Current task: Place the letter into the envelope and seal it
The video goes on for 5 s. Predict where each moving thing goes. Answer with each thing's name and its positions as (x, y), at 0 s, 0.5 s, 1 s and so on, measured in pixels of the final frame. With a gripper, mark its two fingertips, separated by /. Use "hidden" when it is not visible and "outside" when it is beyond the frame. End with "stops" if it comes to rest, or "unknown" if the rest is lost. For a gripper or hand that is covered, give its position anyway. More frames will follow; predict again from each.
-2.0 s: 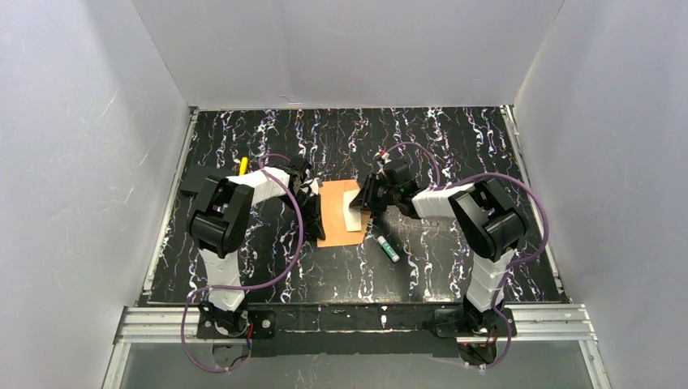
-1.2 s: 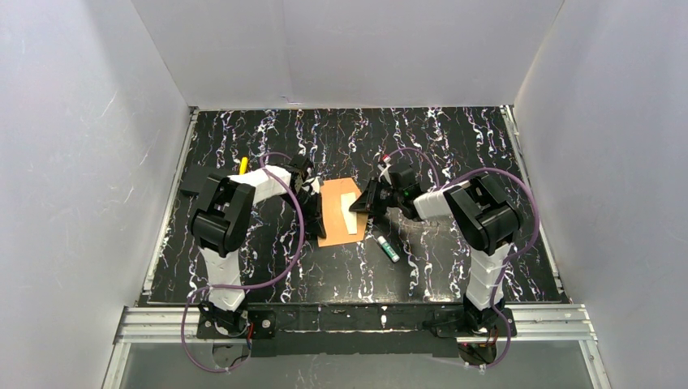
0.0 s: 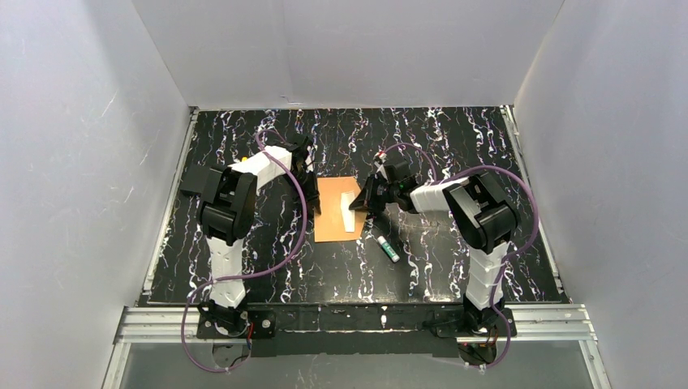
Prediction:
robot's left gripper: (315, 215)/(320, 213) (315, 215)/(319, 214) (315, 215)/(319, 214) (318, 214)/(324, 212) (331, 199)/(332, 199) (329, 212)/(330, 212) (327, 214)/(330, 212) (315, 209)/(333, 201) (307, 209)/(322, 203) (312, 206)/(319, 204) (312, 207)/(319, 204)
robot's right gripper: (350, 207)/(350, 207) (341, 206)/(341, 206) (341, 200)/(344, 202) (345, 199)/(348, 201) (346, 200)/(348, 201) (345, 198)/(349, 201) (347, 196)/(347, 196) (346, 196)/(348, 197) (346, 196)/(348, 197) (344, 193)/(346, 194) (340, 191)/(341, 191)

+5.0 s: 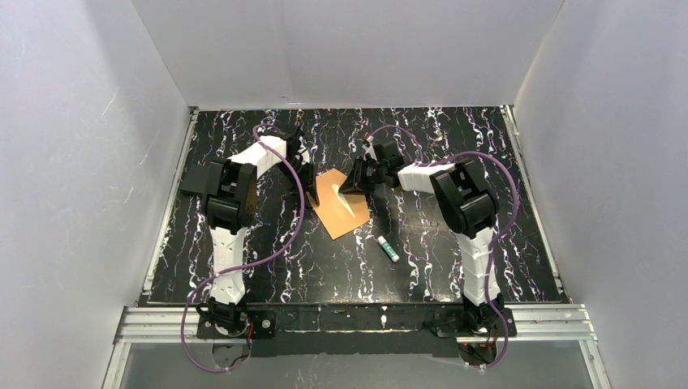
green and white glue stick: (388, 249) (388, 249) (388, 249) (388, 249) (388, 249) (387, 249) (381, 234) (367, 167) (356, 129) (351, 129) (339, 140)
small white glue cap: (382, 241) (382, 241) (382, 241) (382, 241) (382, 241) hidden hidden (369, 127) (363, 117) (357, 119) (347, 133)
robot's left gripper: (312, 207)/(319, 204) (312, 206)/(321, 204) (310, 206)/(322, 202) (292, 187)/(317, 182) (254, 157)/(285, 148) (261, 160)/(291, 150) (275, 161)/(301, 151) (332, 151)/(347, 143) (352, 141)/(360, 135) (355, 144)/(357, 143) (338, 150)/(340, 153)
robot's right gripper: (339, 191)/(341, 191) (336, 189)/(337, 190) (341, 179)/(345, 181) (367, 175)/(381, 176) (378, 239)/(396, 233) (382, 248)/(389, 245) (382, 233)/(385, 232) (370, 146)/(371, 147) (358, 123)/(359, 125) (351, 116)/(355, 125) (345, 135)/(356, 144)

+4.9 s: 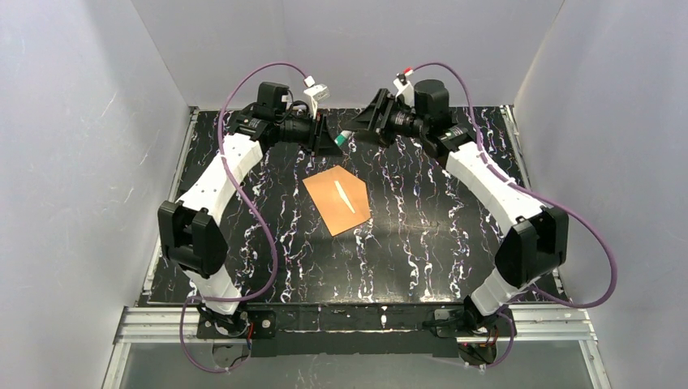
green and white glue stick: (340, 140) (334, 140) (331, 143) (329, 142) (325, 127) (325, 116) (325, 112) (324, 114) (322, 117) (321, 125) (315, 123)
robot's left gripper: (340, 151)/(343, 153) (333, 148)/(335, 151) (332, 149)/(334, 153) (327, 151)/(331, 157) (321, 136)/(333, 139) (332, 117)/(334, 110) (331, 110)/(331, 107) (329, 112)/(330, 110) (329, 114)/(330, 112) (328, 125)/(328, 123) (311, 121)/(311, 118)
robot's right gripper: (345, 126)/(354, 135) (341, 133)/(351, 143) (335, 137)/(340, 143) (332, 140)/(335, 143) (333, 124)/(333, 127) (335, 109)/(335, 111) (335, 107)/(335, 109) (333, 104)/(332, 109) (332, 109)/(332, 112) (334, 122)/(335, 124) (354, 119)/(354, 119)

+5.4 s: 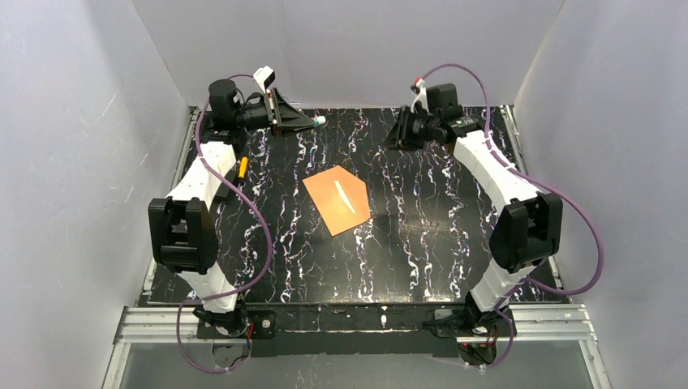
green and white glue stick: (310, 122) (308, 124) (308, 124) (309, 117) (312, 107) (315, 107) (315, 108) (316, 110) (323, 125) (324, 137) (323, 138)
robot's left gripper: (314, 125)/(314, 122) (313, 128)/(314, 126) (313, 129)/(314, 126) (310, 119)/(311, 117) (319, 109)/(322, 110) (319, 108)/(323, 109) (320, 109)/(324, 110) (320, 112)/(329, 113) (331, 132)/(338, 129) (330, 140)/(334, 137) (329, 141)/(330, 140)
robot's right gripper: (382, 146)/(385, 147) (413, 206)/(417, 206) (412, 210)/(424, 211) (402, 181)/(418, 185) (344, 116)/(354, 132) (332, 97)/(340, 118) (321, 95)/(326, 109) (318, 101)/(320, 104) (314, 114)/(317, 115) (316, 128)/(318, 128) (314, 129)/(316, 129)

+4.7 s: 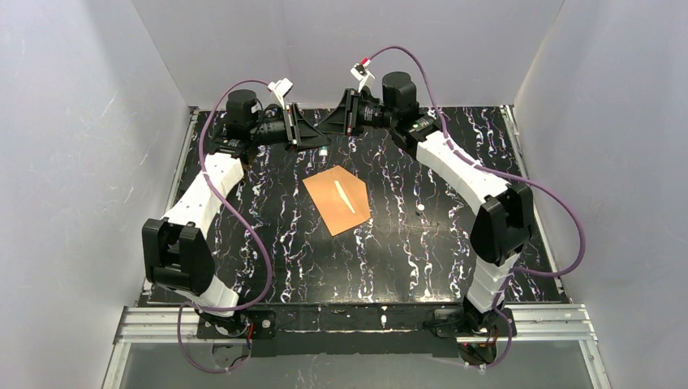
green and white glue stick: (324, 141) (322, 135) (315, 112) (305, 93) (299, 86) (298, 83) (297, 79) (299, 69) (306, 69) (310, 61) (308, 60)
robot's left gripper: (329, 142)/(331, 140) (328, 140)/(330, 138) (320, 115)/(323, 114) (309, 91)/(312, 88) (306, 85)/(308, 82) (304, 81)/(305, 78) (305, 80)/(306, 77) (306, 68)/(307, 67) (313, 67)/(313, 68) (305, 62)/(305, 63) (305, 65)/(307, 65)
robot's right gripper: (315, 130)/(317, 131) (313, 124)/(326, 129) (329, 102)/(341, 104) (309, 101)/(323, 96) (304, 96)/(314, 94) (299, 97)/(306, 97) (301, 90)/(302, 90) (305, 80)/(305, 80) (316, 79)/(314, 80) (318, 73)/(317, 73) (316, 72)/(315, 73)

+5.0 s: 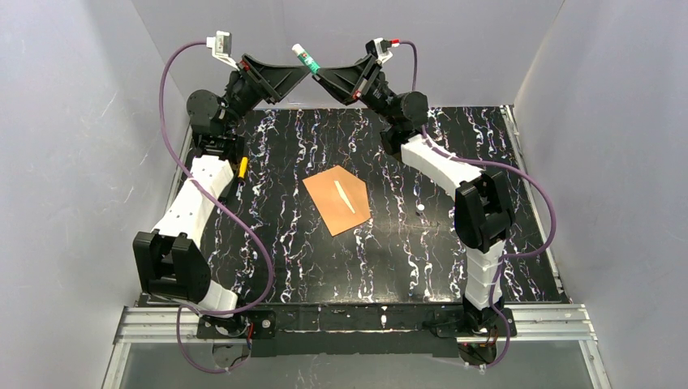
green and white glue stick: (307, 60) (301, 67) (298, 70) (301, 75) (302, 83) (302, 83) (302, 82) (302, 80) (308, 76) (303, 74) (298, 72)
robot's left gripper: (305, 66)/(307, 65) (305, 66)/(307, 65) (306, 66)/(307, 66) (306, 71)/(307, 69) (307, 79)/(308, 77) (308, 79)/(308, 77) (308, 80)/(309, 78) (307, 78)/(308, 76) (313, 73)/(314, 73) (314, 70)/(315, 72) (303, 66)/(305, 68)
robot's right gripper: (316, 72)/(315, 73) (309, 78)/(308, 79) (307, 80)/(306, 81) (309, 95)/(312, 97) (306, 108)/(316, 100) (307, 100)/(319, 92) (305, 94)/(312, 90) (307, 91)/(308, 91) (314, 87)/(313, 88) (322, 81)/(314, 85) (324, 75)/(327, 72)

